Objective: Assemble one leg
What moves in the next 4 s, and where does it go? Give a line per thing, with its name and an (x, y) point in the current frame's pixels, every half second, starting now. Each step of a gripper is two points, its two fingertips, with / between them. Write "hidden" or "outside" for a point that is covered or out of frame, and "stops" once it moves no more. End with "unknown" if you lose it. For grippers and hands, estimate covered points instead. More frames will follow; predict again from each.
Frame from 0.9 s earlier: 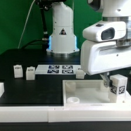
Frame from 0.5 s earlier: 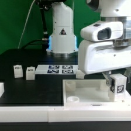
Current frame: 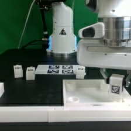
white tagged table leg: (116, 88) (117, 88) (118, 88) (118, 88) (118, 88) (119, 88) (113, 88) (108, 88) (104, 88)
white square tabletop: (97, 94) (97, 94) (97, 94) (97, 94) (97, 94) (97, 94) (92, 93) (87, 93) (84, 93)
gripper: (111, 84)/(123, 85) (113, 83)/(123, 86) (107, 81)/outside (108, 84)/outside (109, 86)/(129, 82) (113, 84)/(124, 84) (104, 83)/(115, 85) (98, 81)/(108, 85) (93, 79)/(114, 88)

